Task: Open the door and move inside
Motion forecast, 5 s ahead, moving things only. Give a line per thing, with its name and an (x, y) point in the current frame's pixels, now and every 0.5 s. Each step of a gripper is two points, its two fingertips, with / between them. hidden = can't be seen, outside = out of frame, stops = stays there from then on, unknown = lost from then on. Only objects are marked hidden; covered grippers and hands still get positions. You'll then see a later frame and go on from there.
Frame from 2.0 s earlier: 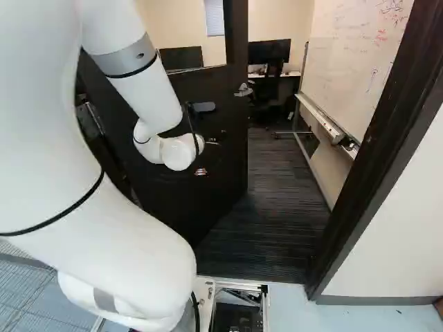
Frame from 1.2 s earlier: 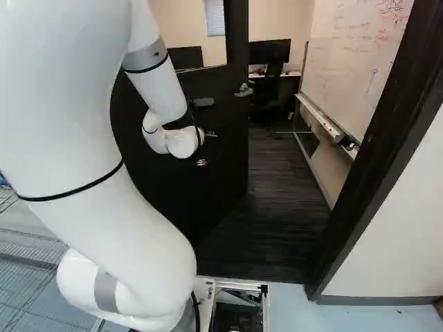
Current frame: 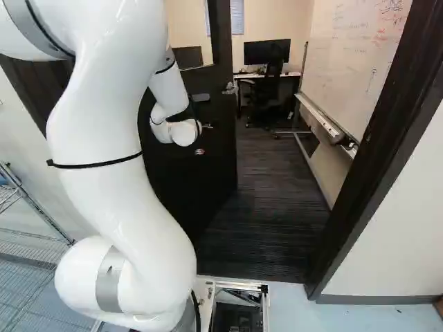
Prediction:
dark wooden door with window: (176, 118) (170, 116) (164, 116) (158, 114) (154, 114) (148, 113) (143, 113) stops
robot gripper: (189, 115)/(215, 116) (186, 112)/(211, 114) (184, 110)/(207, 111) (182, 109)/(204, 110) (179, 109)/(200, 110) (174, 109)/(195, 111) (172, 109)/(192, 111) (176, 109)/(197, 111) (183, 110)/(205, 111) (190, 111)/(213, 112) (197, 112)/(220, 113)

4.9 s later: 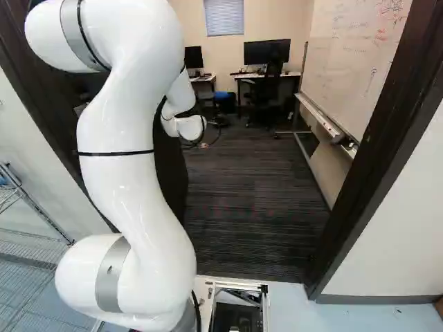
robot gripper: (196, 111)/(219, 113) (200, 114)/(226, 116) (203, 117)/(230, 119) (200, 120)/(230, 122) (195, 125)/(230, 128) (187, 134)/(227, 137) (178, 144)/(225, 147) (172, 151)/(223, 154) stops

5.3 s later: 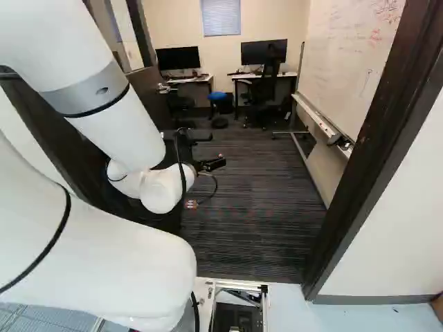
dark wooden door with window: (137, 115) (119, 122) (110, 128) (101, 135) (91, 143) (82, 152) (73, 164) (67, 175) (63, 184) (59, 192) (55, 199)

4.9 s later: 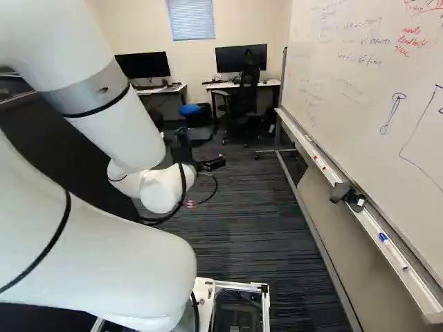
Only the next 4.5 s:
dark wooden door with window: (56, 198) (53, 205) (49, 211) (48, 215) (49, 218) (48, 222) (44, 235) (39, 249) (34, 263) (30, 276)

